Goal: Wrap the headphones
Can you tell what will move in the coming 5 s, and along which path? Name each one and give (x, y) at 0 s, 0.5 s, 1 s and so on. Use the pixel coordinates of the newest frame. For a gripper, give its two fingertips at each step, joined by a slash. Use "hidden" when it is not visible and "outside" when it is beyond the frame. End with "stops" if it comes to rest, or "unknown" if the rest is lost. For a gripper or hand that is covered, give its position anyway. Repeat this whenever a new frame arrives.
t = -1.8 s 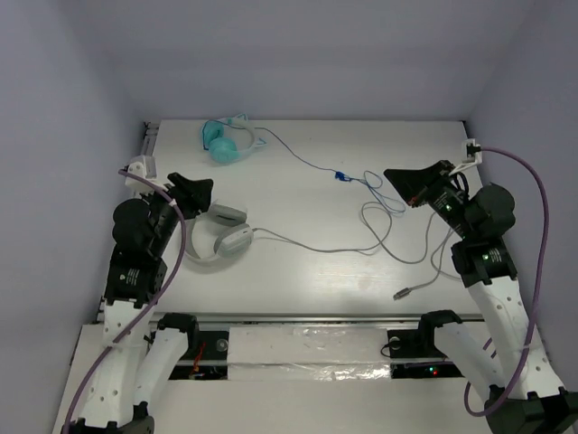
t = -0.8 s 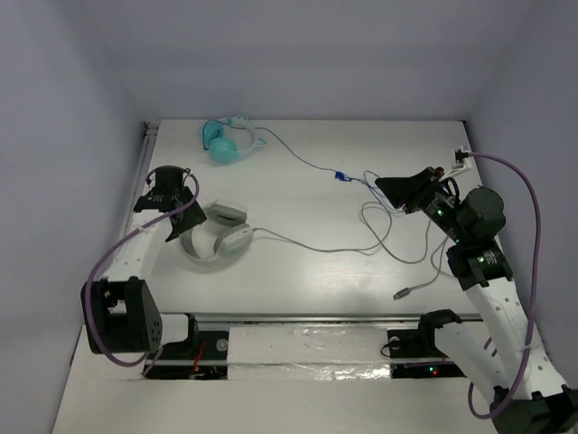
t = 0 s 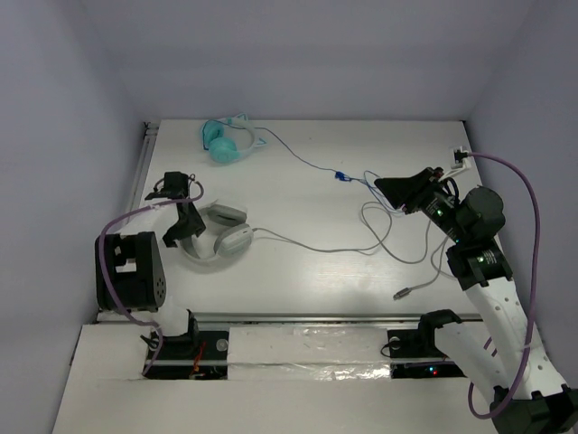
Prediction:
white headphones with grey cable: (219, 232) (223, 230) (228, 227) (242, 213) (257, 165) (262, 144) (268, 131) (264, 105) (251, 89) (250, 124) (263, 151)
robot's left gripper: (177, 244)/(196, 236) (189, 238)/(200, 232) (189, 240)/(205, 232) (203, 235)/(206, 233) (216, 162)/(220, 161) (223, 146)/(227, 145) (227, 137)/(231, 137) (228, 95)/(232, 95) (212, 92)/(215, 90) (222, 158)/(225, 157) (230, 165)/(232, 163)
robot's right gripper: (376, 180)/(381, 179) (376, 180)/(382, 179) (369, 183)/(372, 183) (353, 191)/(353, 191) (329, 210)/(339, 201) (325, 204)/(339, 197) (328, 204)/(345, 198) (324, 204)/(338, 200) (326, 215)/(326, 215) (314, 216)/(314, 216) (264, 262)/(264, 262)

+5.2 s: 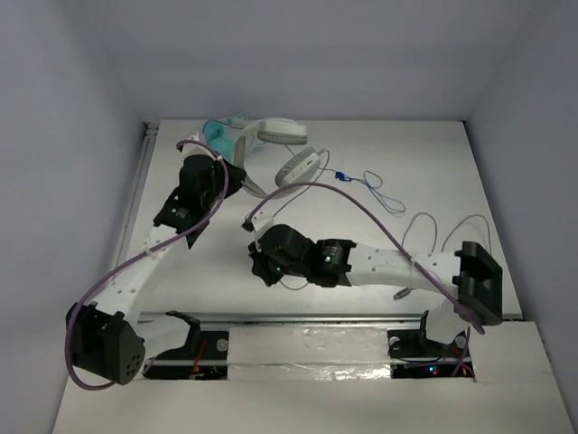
white headphones with grey cable: (277, 157) (286, 192) (294, 212) (303, 230) (308, 240) (308, 235) (309, 210) (309, 206) (313, 189) (323, 165) (321, 148)
robot's left gripper: (240, 172)/(243, 170) (247, 202)/(251, 202) (256, 195)/(260, 196) (267, 211)/(270, 213) (276, 217)/(279, 219) (275, 209)/(278, 211) (270, 187)/(274, 189) (269, 183)/(273, 185) (272, 163)/(276, 165) (279, 150)/(283, 152) (278, 149)/(282, 148)
robot's right gripper: (253, 268)/(253, 268) (275, 235)/(275, 235) (307, 223)/(307, 223) (321, 205)/(321, 205) (335, 195)/(344, 190) (342, 197)/(342, 197) (320, 210)/(337, 206) (321, 216)/(334, 215) (319, 220)/(324, 219) (314, 228)/(314, 228) (291, 252)/(291, 252)

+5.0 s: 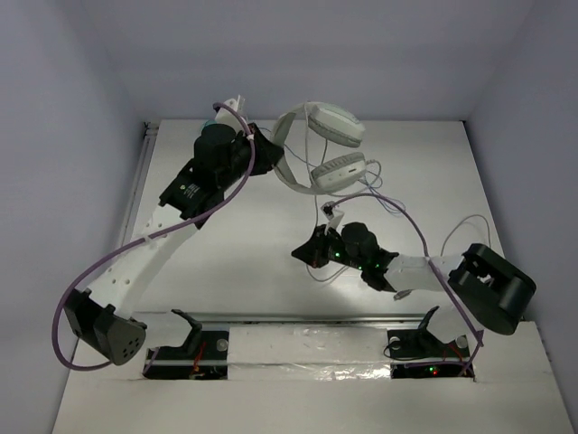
white headphones with grey cable: (322, 148) (302, 131) (284, 119) (273, 144) (282, 193) (298, 220) (308, 233) (310, 232) (311, 230) (310, 187) (300, 144)
robot's left gripper: (278, 149)/(282, 148) (257, 142)/(261, 140) (232, 128)/(236, 127) (218, 141)/(223, 140) (236, 186)/(241, 187) (256, 219)/(260, 221) (266, 216)/(270, 217) (269, 219)/(273, 221) (274, 200)/(278, 203) (267, 160)/(271, 162) (251, 129)/(256, 129)
robot's right gripper: (291, 252)/(291, 252) (282, 269)/(282, 269) (277, 287)/(277, 287) (291, 303)/(291, 303) (298, 255)/(298, 255) (320, 221)/(320, 221) (341, 195)/(341, 195) (336, 197)/(338, 196) (325, 203)/(328, 202) (315, 226)/(318, 225) (313, 239)/(316, 237)

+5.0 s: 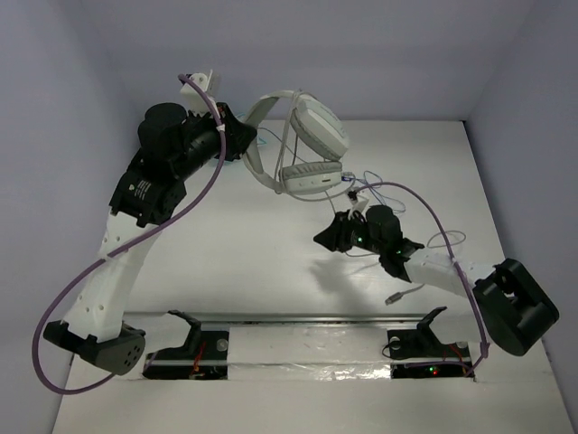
white headphones with grey cable: (300, 144) (288, 133) (276, 137) (285, 199) (299, 234) (304, 240) (301, 232) (307, 236) (314, 250) (318, 219) (329, 203)
robot's left gripper: (251, 128)/(256, 129) (241, 124)/(245, 123) (230, 142)/(234, 141) (245, 191)/(249, 192) (261, 215)/(265, 216) (266, 219)/(270, 221) (258, 214)/(262, 216) (270, 209)/(274, 212) (281, 219)/(284, 221) (277, 187)/(281, 190) (285, 168)/(290, 170)
robot's right gripper: (313, 239)/(316, 237) (291, 274)/(291, 274) (270, 288)/(270, 288) (292, 257)/(292, 257) (322, 226)/(322, 226) (346, 202)/(348, 202) (342, 213)/(343, 213) (346, 205)/(351, 203) (341, 196)/(345, 195) (335, 209)/(336, 209) (307, 231)/(315, 229)

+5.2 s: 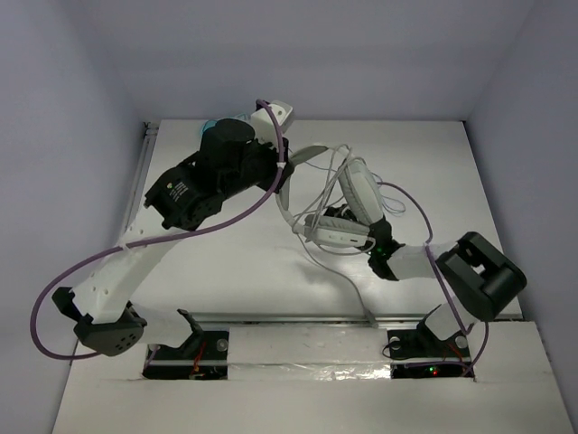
white headphones with grey cable: (333, 196) (335, 182) (313, 152) (289, 163) (283, 207) (294, 237) (307, 234) (312, 219) (305, 223) (306, 229) (312, 220)
robot's left gripper: (290, 165)/(294, 168) (292, 156)/(297, 159) (256, 125)/(261, 126) (238, 149)/(243, 149) (233, 207)/(237, 208) (254, 225)/(258, 226) (268, 221)/(272, 223) (270, 188)/(274, 190) (264, 195)/(269, 198) (270, 196)/(274, 198) (277, 183)/(281, 186)
robot's right gripper: (299, 228)/(308, 225) (284, 232)/(288, 230) (271, 275)/(271, 275) (254, 308)/(254, 308) (281, 276)/(281, 276) (310, 236)/(310, 236) (331, 203)/(331, 203) (331, 157)/(331, 157) (333, 182)/(333, 182) (333, 195)/(338, 194) (326, 211)/(331, 210)

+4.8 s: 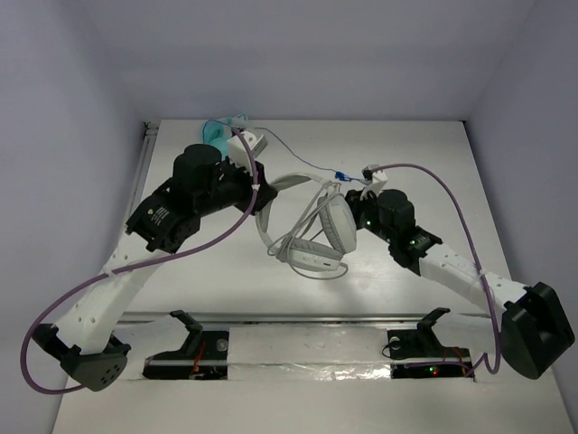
white headphones with grey cable: (309, 223) (317, 214) (319, 208) (322, 199) (329, 180) (310, 163) (296, 184) (293, 194) (290, 198) (292, 204) (297, 204)
robot's left gripper: (273, 189)/(277, 192) (280, 178)/(284, 181) (280, 171)/(285, 174) (281, 166)/(286, 169) (284, 152)/(289, 153) (263, 164)/(268, 162) (252, 188)/(257, 186) (253, 206)/(258, 205) (250, 215)/(254, 213) (252, 219)/(257, 218) (259, 217)/(264, 216)
robot's right gripper: (326, 210)/(332, 208) (321, 209)/(327, 208) (319, 202)/(324, 201) (320, 208)/(323, 207) (315, 217)/(315, 217) (288, 248)/(288, 248) (271, 265)/(271, 265) (271, 231)/(271, 232) (271, 223)/(271, 223) (277, 224)/(277, 224) (279, 218)/(280, 219)

